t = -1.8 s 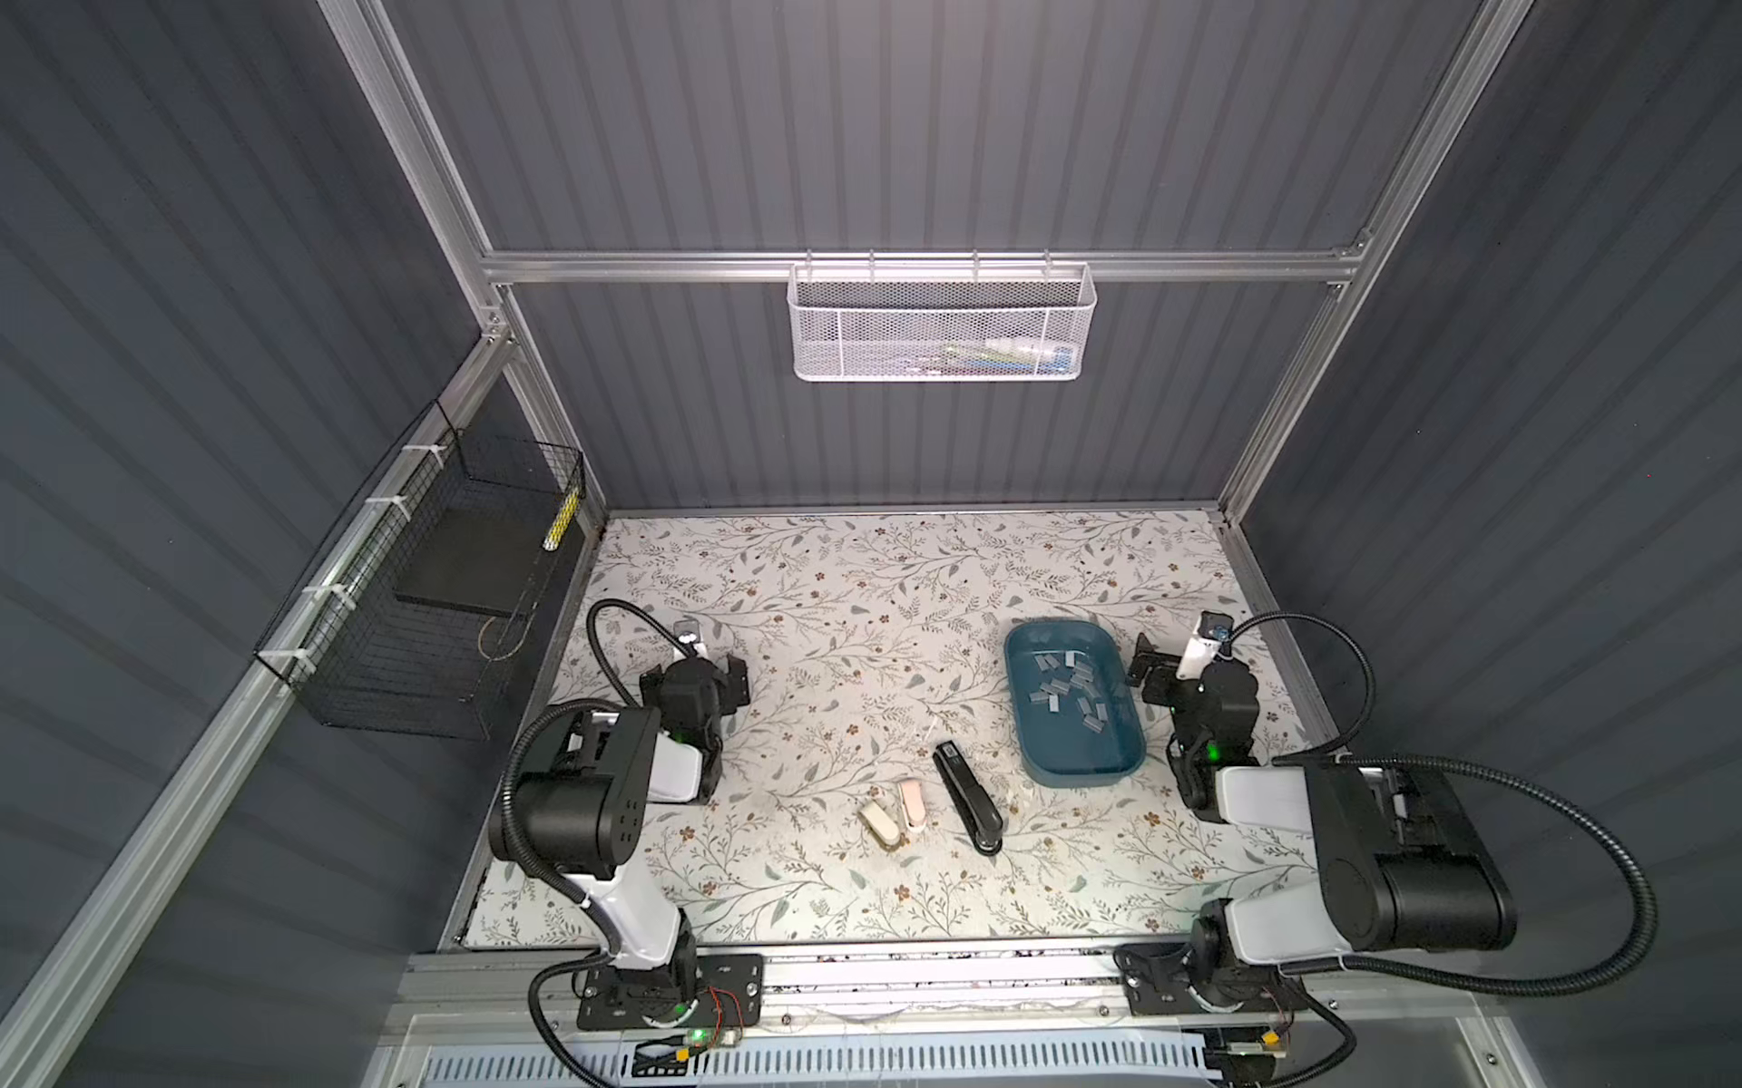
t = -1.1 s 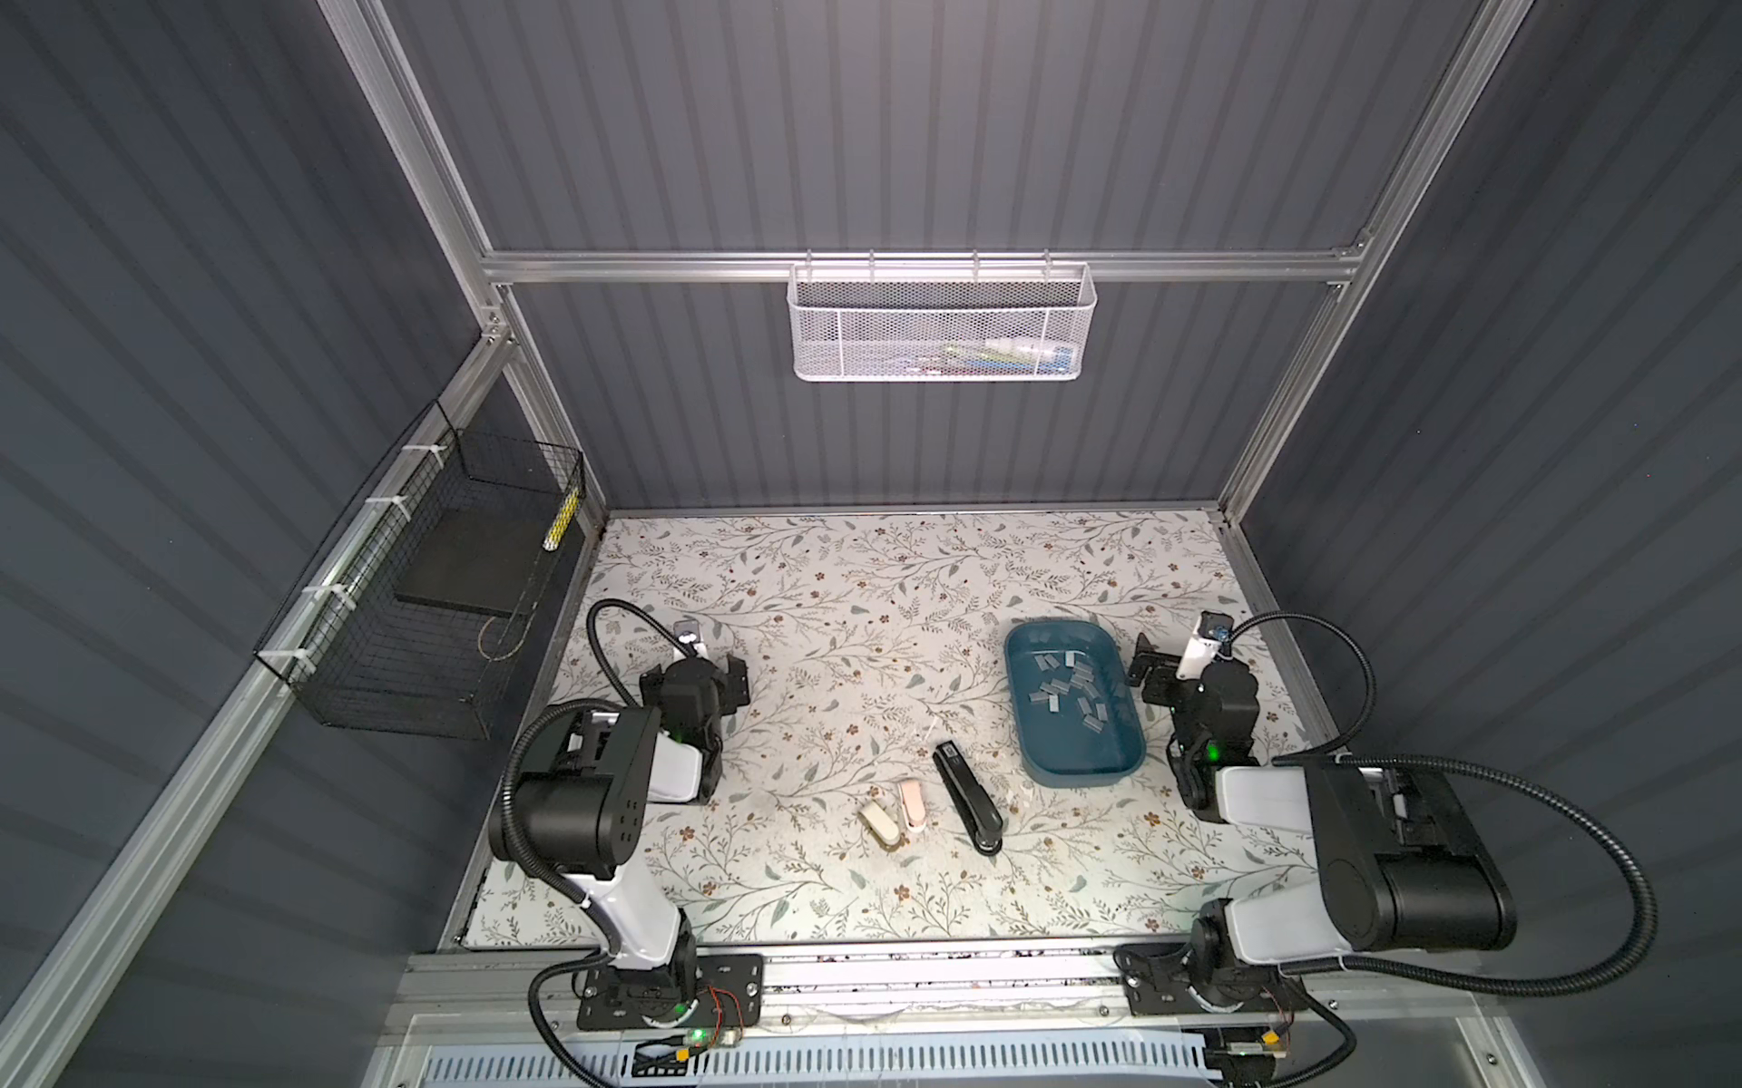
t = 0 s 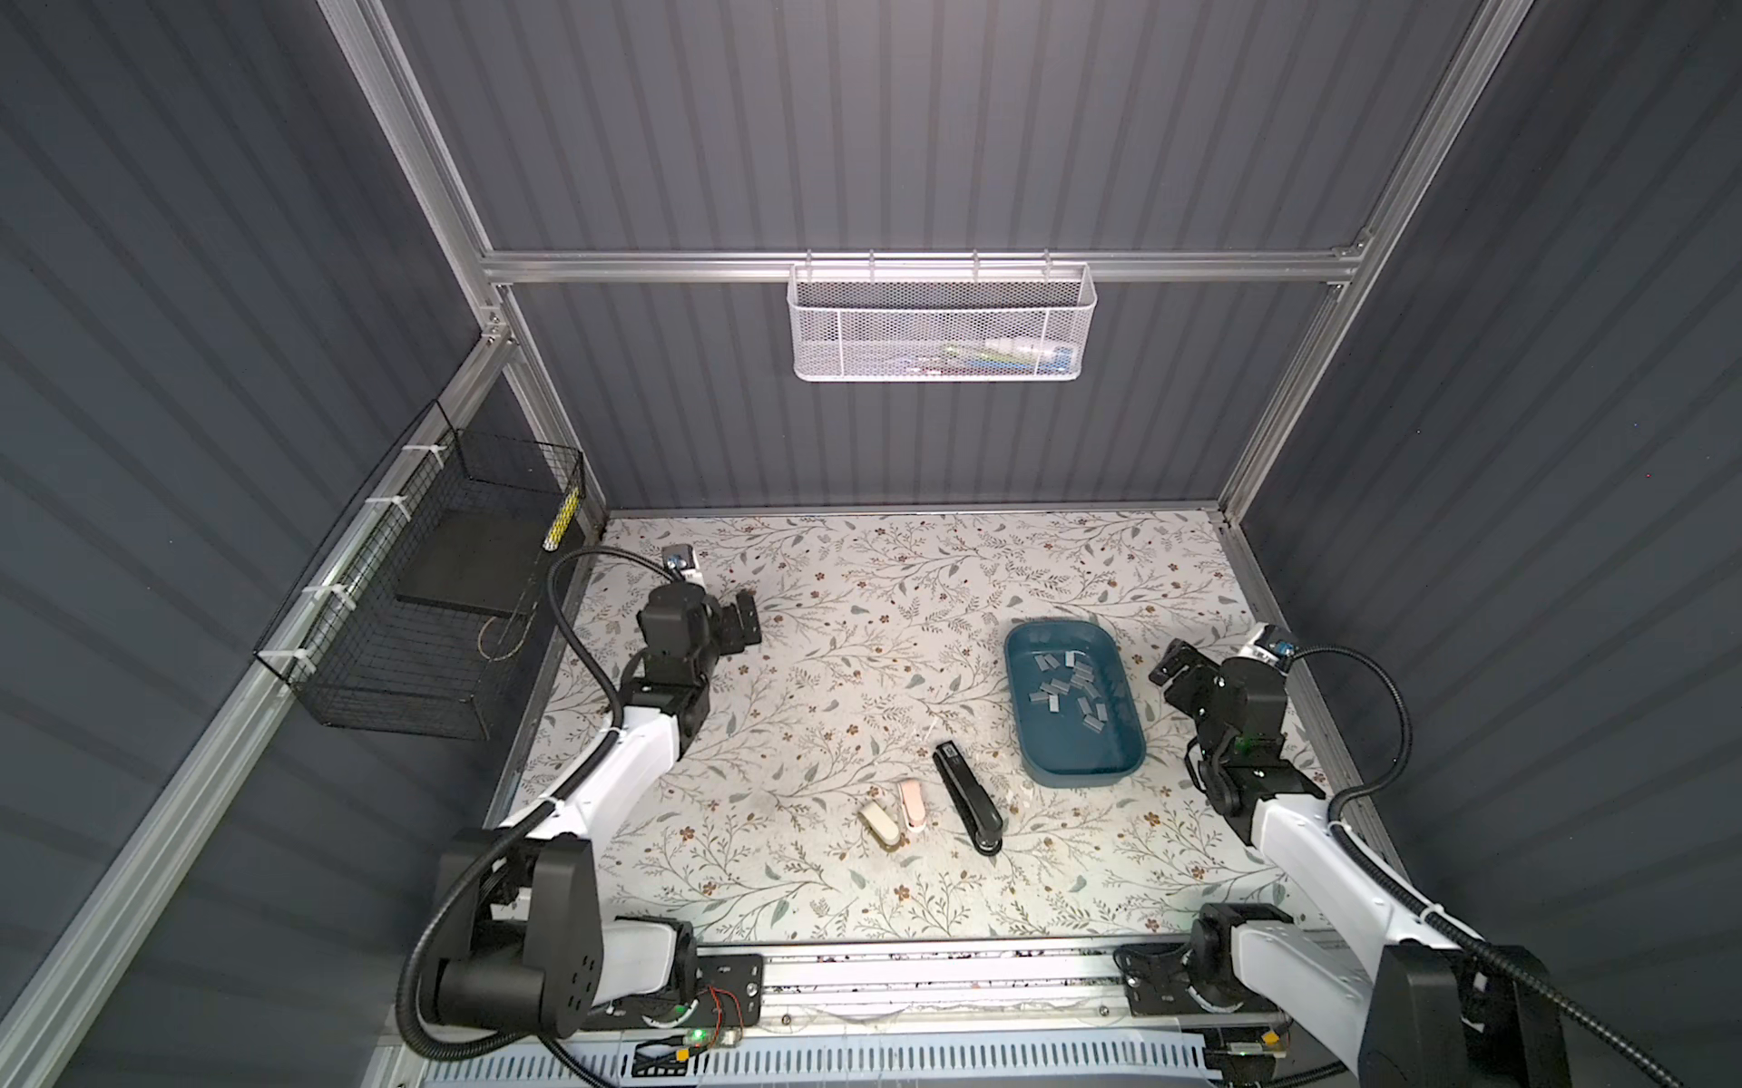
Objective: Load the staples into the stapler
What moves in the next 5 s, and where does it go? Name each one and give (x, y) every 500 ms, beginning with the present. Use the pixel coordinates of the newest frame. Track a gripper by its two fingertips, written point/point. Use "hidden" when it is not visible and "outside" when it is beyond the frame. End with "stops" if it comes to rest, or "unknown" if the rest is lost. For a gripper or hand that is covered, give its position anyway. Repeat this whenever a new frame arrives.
robot's left gripper: (676, 608)/(745, 597) (727, 630)/(784, 610) (691, 636)/(753, 614) (695, 631)/(755, 615) (782, 489)/(832, 519) (924, 581)/(932, 622) (981, 727)/(964, 769) (991, 775)/(963, 816) (995, 805)/(969, 837) (996, 817)/(978, 839) (991, 821)/(978, 838)
robot's right gripper: (1175, 642)/(1234, 679) (1171, 652)/(1227, 690) (1163, 662)/(1216, 694) (1149, 664)/(1200, 691) stops

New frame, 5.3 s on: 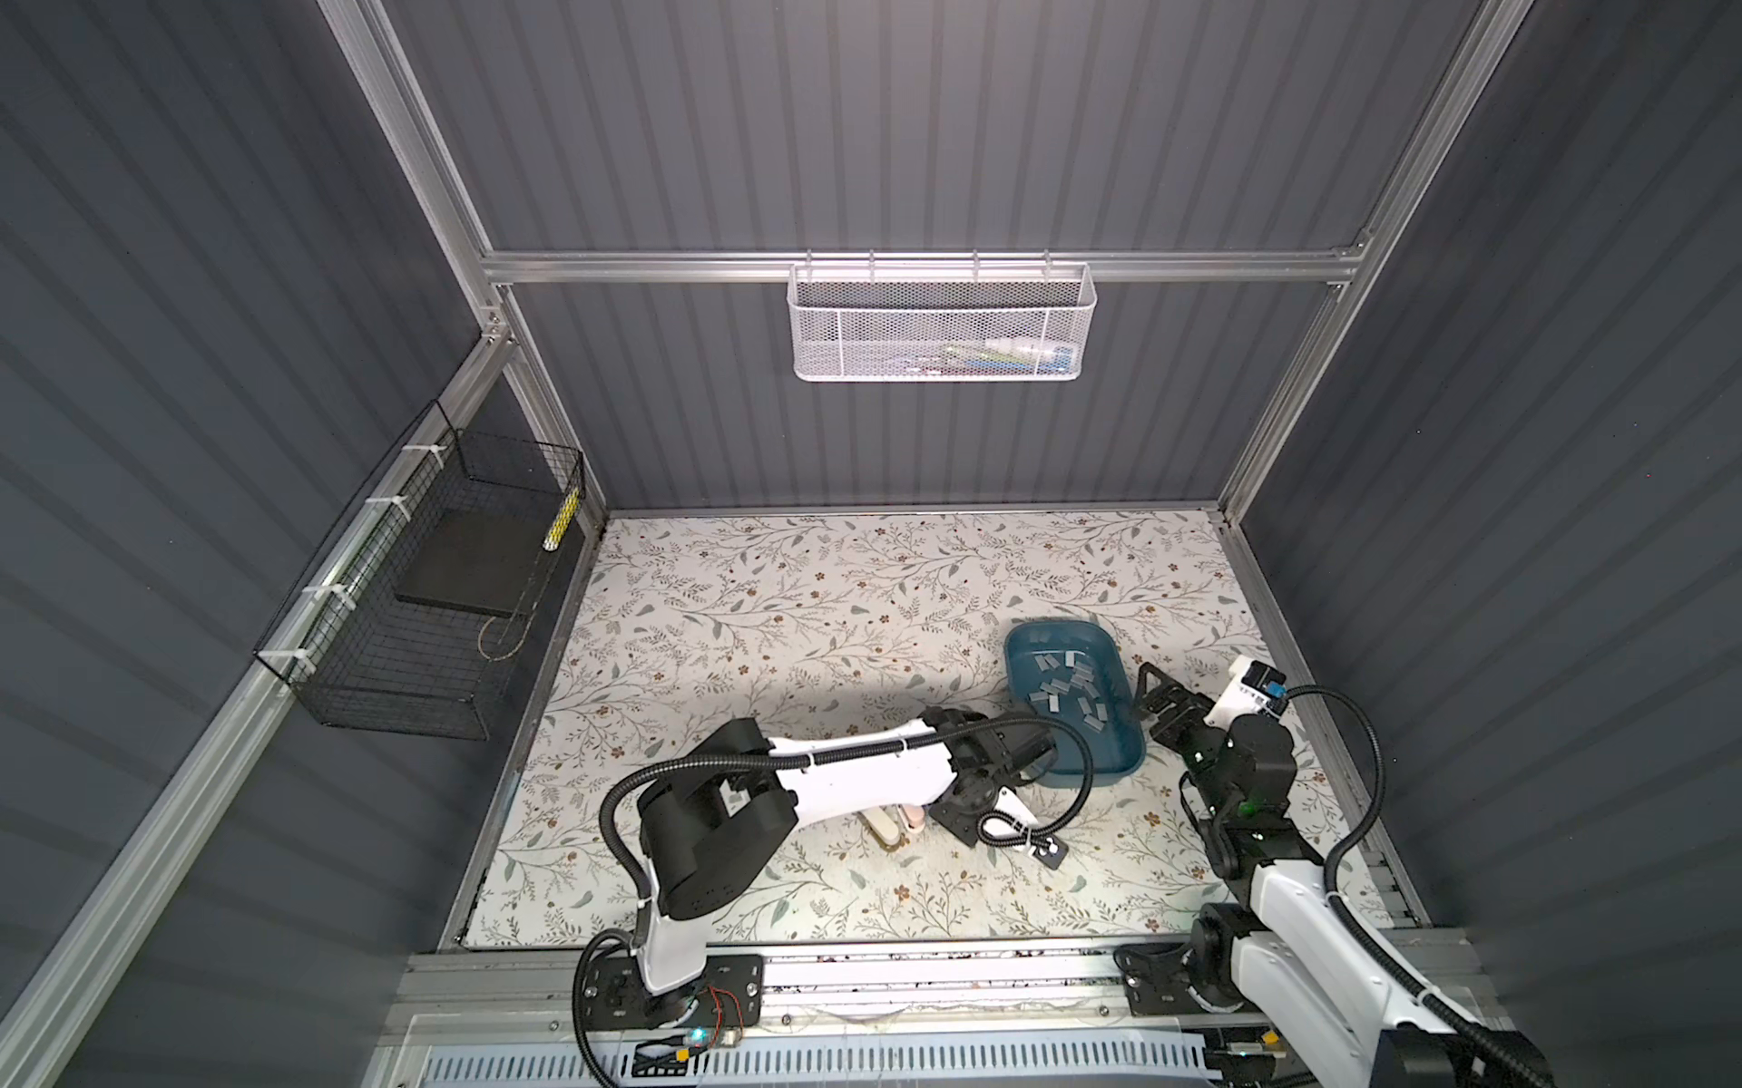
black stapler: hidden (980, 729) (925, 721) (917, 721) (933, 723) stops
robot's left gripper: (992, 806)/(980, 823) (1003, 674)/(1003, 696) (923, 660)/(937, 677) (921, 661)/(936, 677) (940, 676)/(953, 693) (952, 690)/(964, 708) (954, 690)/(967, 708) (945, 684)/(959, 702) stops
robot's right gripper: (1144, 667)/(1193, 695) (1147, 665)/(1195, 692) (1057, 672)/(1109, 673) (1027, 705)/(1072, 708) (988, 701)/(1016, 703) (985, 691)/(1001, 694) (968, 684)/(981, 686) (960, 679)/(967, 680) (963, 686)/(967, 687) (967, 691)/(970, 691) (994, 682)/(998, 684)

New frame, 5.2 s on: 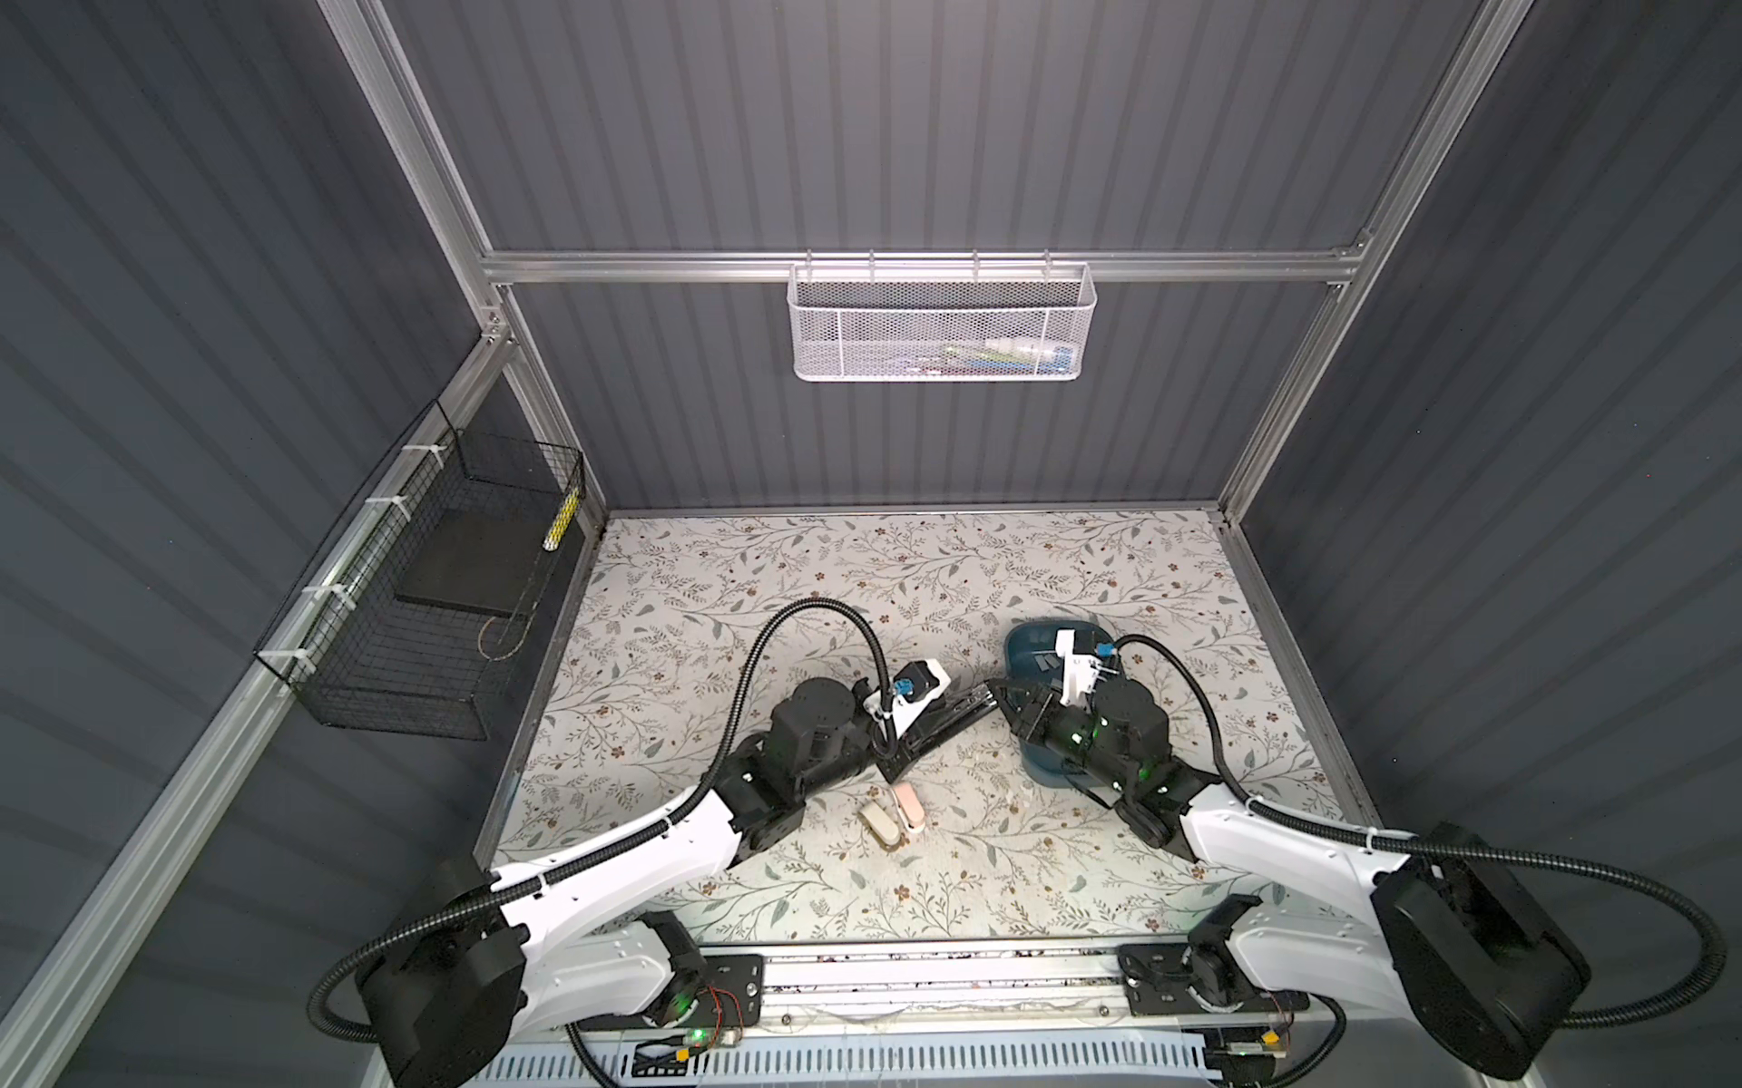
black stapler: (939, 726) (939, 742) (943, 756) (949, 772) (931, 745) (906, 733) (910, 777) (910, 783) stops
robot's left gripper: (938, 691)/(951, 710) (947, 712)/(957, 733) (956, 726)/(963, 748) (969, 747)/(973, 771) (954, 701)/(961, 723) (933, 715)/(934, 739) (937, 759)/(934, 782) (940, 769)/(936, 793) stops
robot's right gripper: (993, 684)/(997, 685) (1012, 680)/(1032, 683) (1043, 730)/(1067, 713) (1023, 785)/(1030, 769) (991, 773)/(999, 754) (970, 790)/(975, 767) (977, 789)/(984, 760) (954, 794)/(960, 763) (951, 795)/(955, 765) (947, 798)/(951, 769) (943, 793)/(944, 781)

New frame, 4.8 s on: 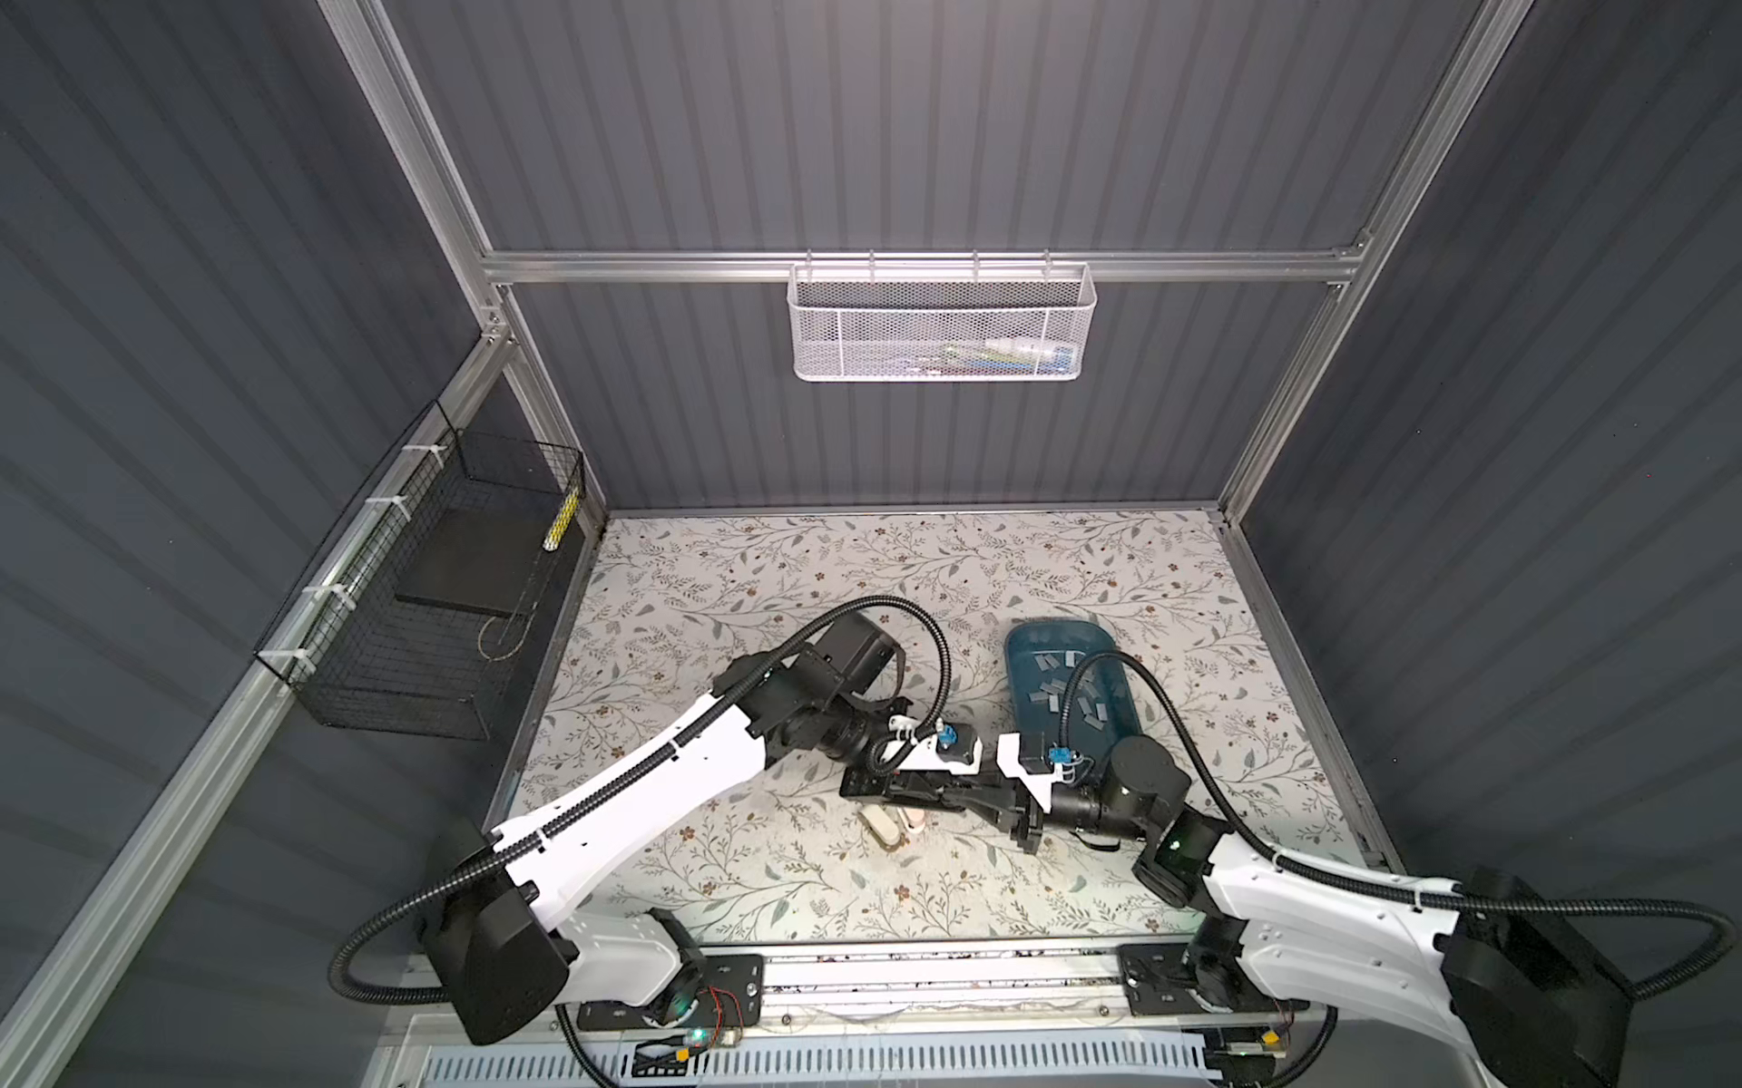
black stapler: (904, 786) (892, 788) (887, 791) (887, 786) (890, 772) (904, 759) (920, 753) (931, 745) (942, 726) (928, 707) (910, 689)
robot's left gripper: (941, 773)/(935, 797) (929, 770)/(924, 795) (922, 771)/(917, 797) (932, 768)/(926, 795) (921, 738)/(918, 764) (912, 715)/(910, 742) (901, 695)/(901, 722) (894, 683)/(896, 711) (858, 626)/(877, 669) (830, 605)/(861, 653) (804, 590)/(843, 636)
robot's right gripper: (945, 792)/(947, 775) (942, 794)/(944, 782) (940, 803)/(940, 789) (920, 800)/(923, 779) (913, 781)/(914, 768) (940, 775)/(941, 762) (967, 775)/(968, 762) (996, 779)/(998, 766) (1005, 766)/(1008, 755) (979, 742)/(986, 734) (939, 718)/(947, 712)

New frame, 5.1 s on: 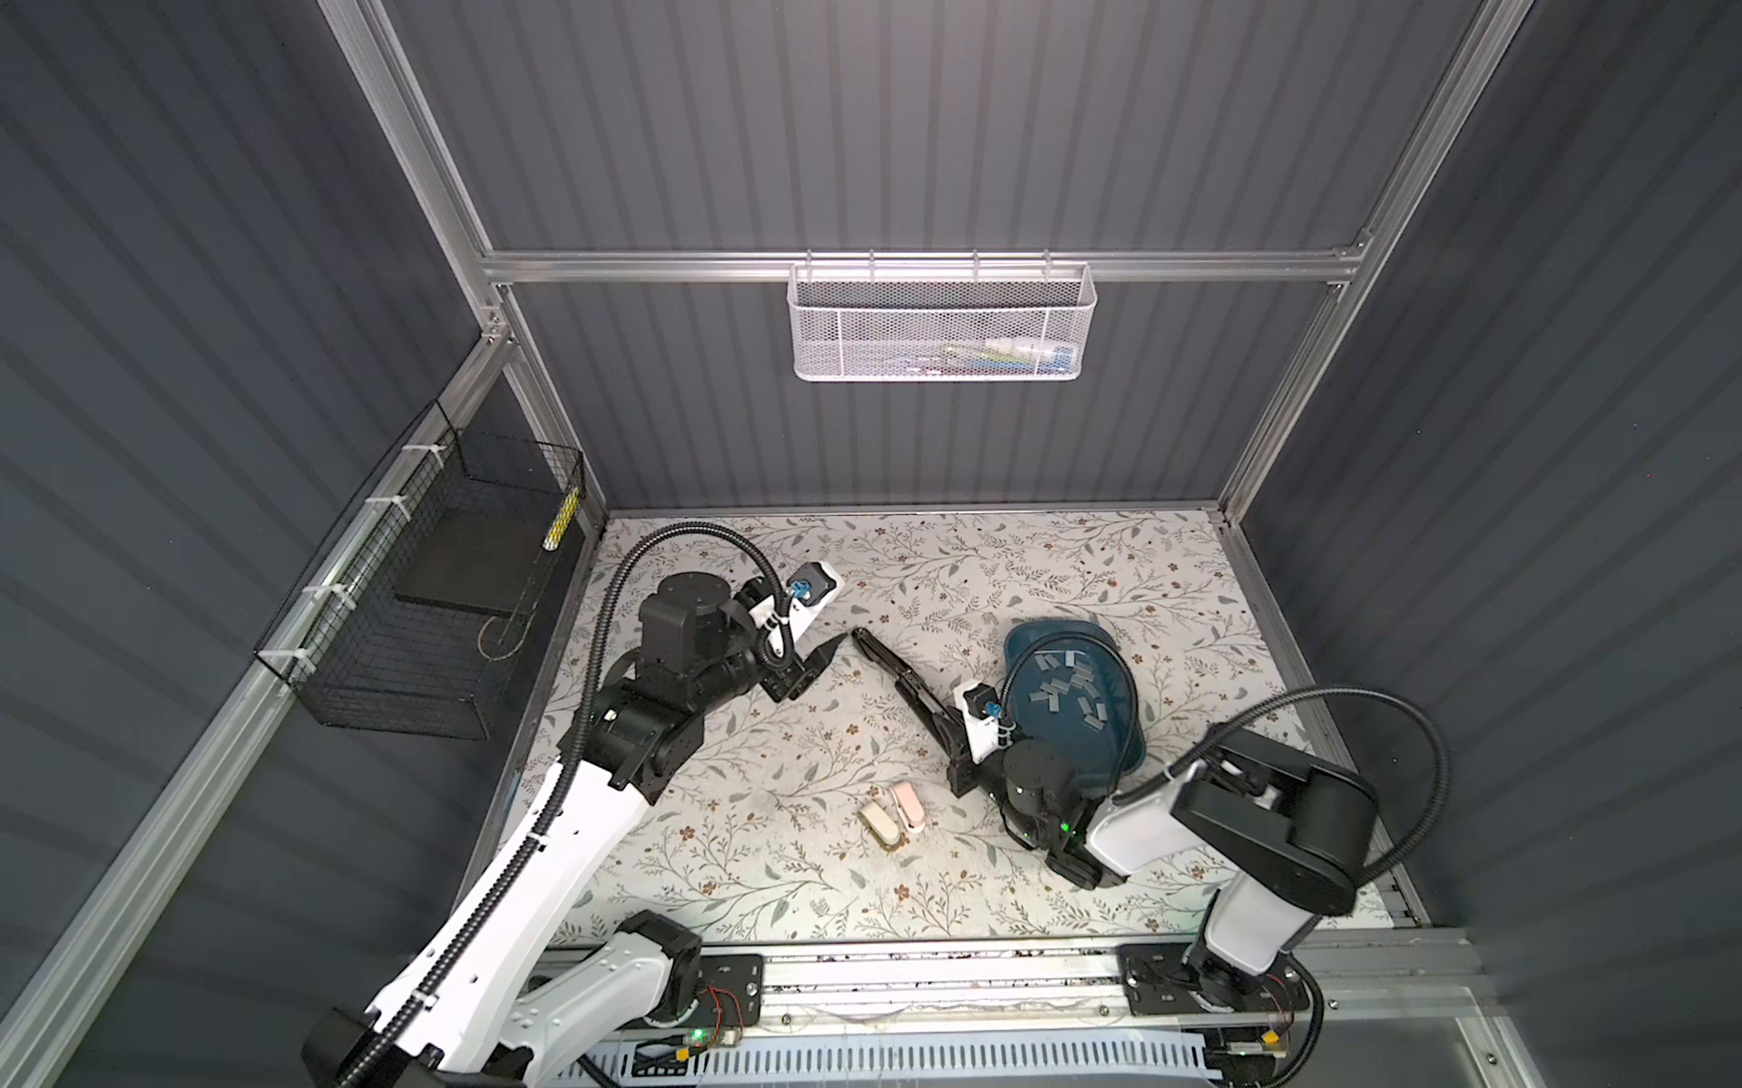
robot's left gripper: (803, 589)/(842, 635) (800, 589)/(841, 635) (798, 587)/(845, 638) (805, 588)/(854, 644) (818, 591)/(858, 643) (877, 622)/(895, 676) (933, 726)/(925, 775) (932, 799)/(911, 842) stops
robot's right gripper: (935, 715)/(944, 710) (934, 704)/(943, 701) (921, 694)/(955, 682) (938, 666)/(989, 656) (990, 663)/(1050, 666) (1078, 673)/(1139, 689) stops

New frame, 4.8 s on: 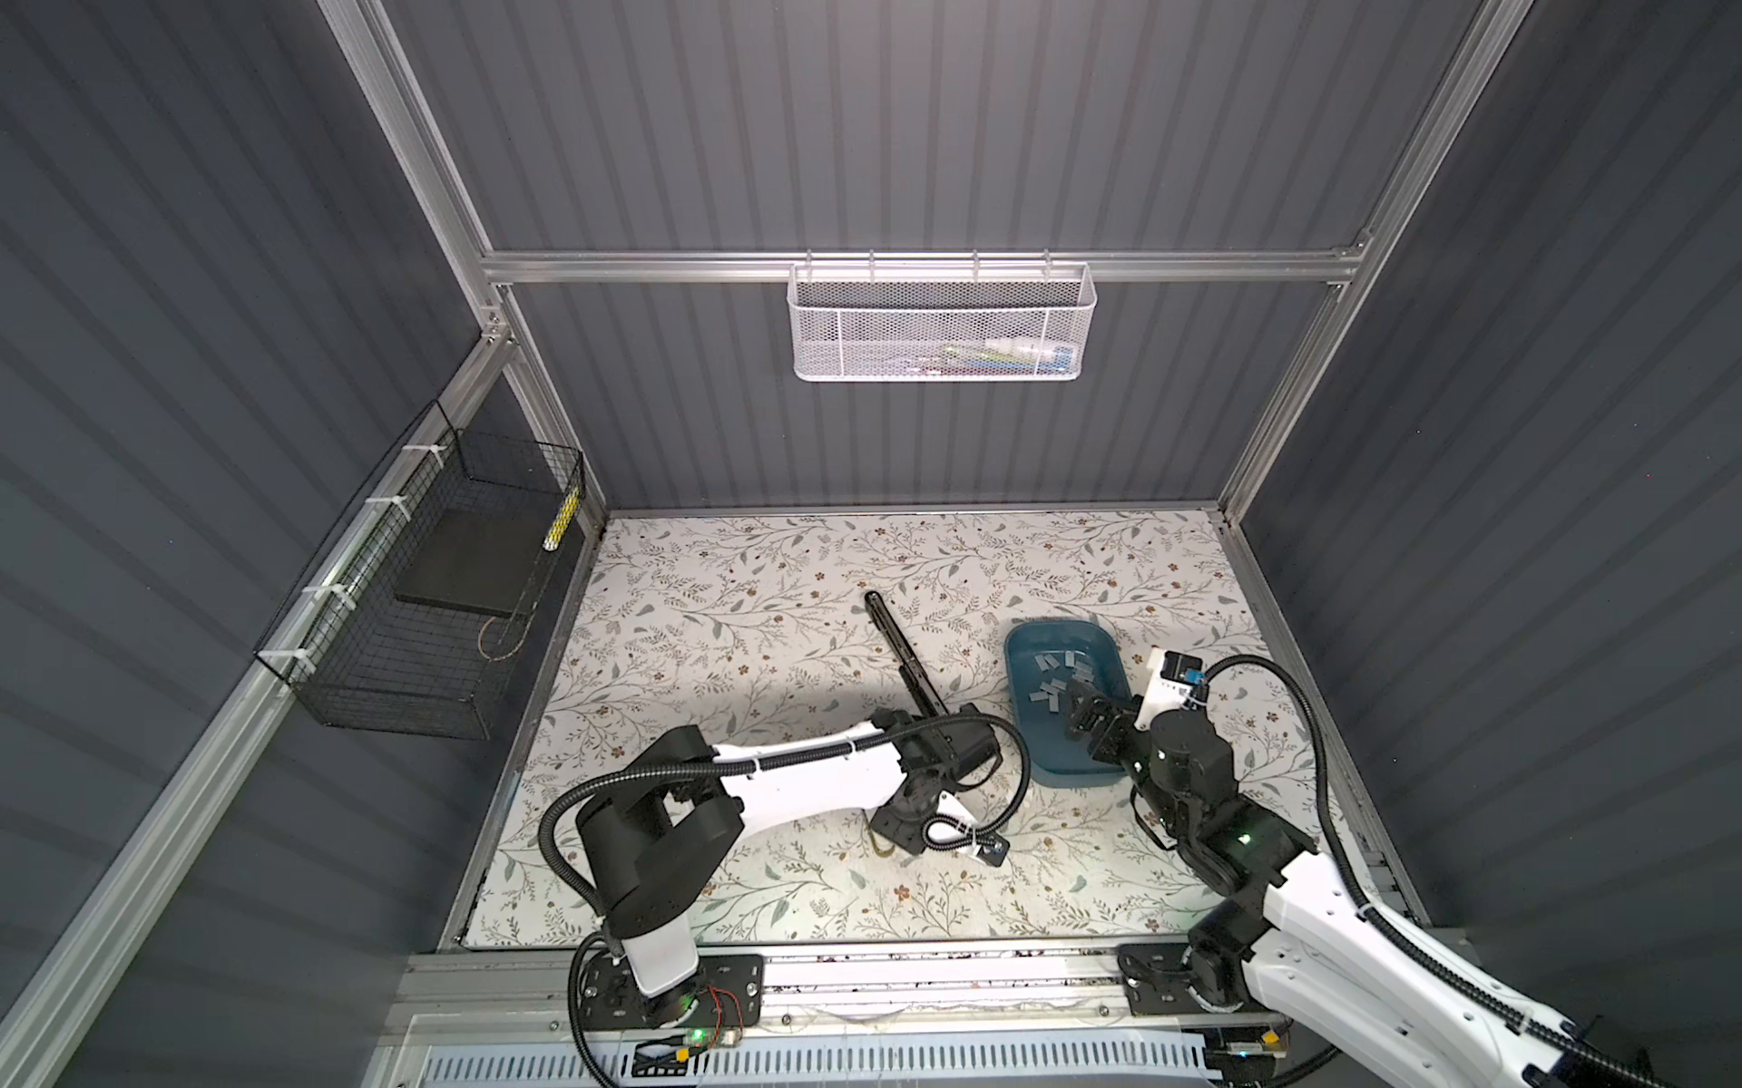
robot's left gripper: (927, 809)/(911, 837) (924, 805)/(907, 836) (927, 804)/(919, 819) (961, 682)/(967, 701) (927, 703)/(936, 718) (931, 712)/(939, 728) (926, 703)/(935, 719) (920, 696)/(930, 712) (912, 694)/(922, 709) stops
robot's right gripper: (1071, 682)/(1132, 697) (1072, 682)/(1133, 697) (1075, 679)/(1136, 695) (1071, 683)/(1128, 697) (1017, 690)/(1057, 691) (964, 687)/(995, 683) (940, 688)/(966, 683) (924, 685)/(947, 679) (917, 690)/(939, 683) (917, 696)/(937, 689) (912, 696)/(924, 690)

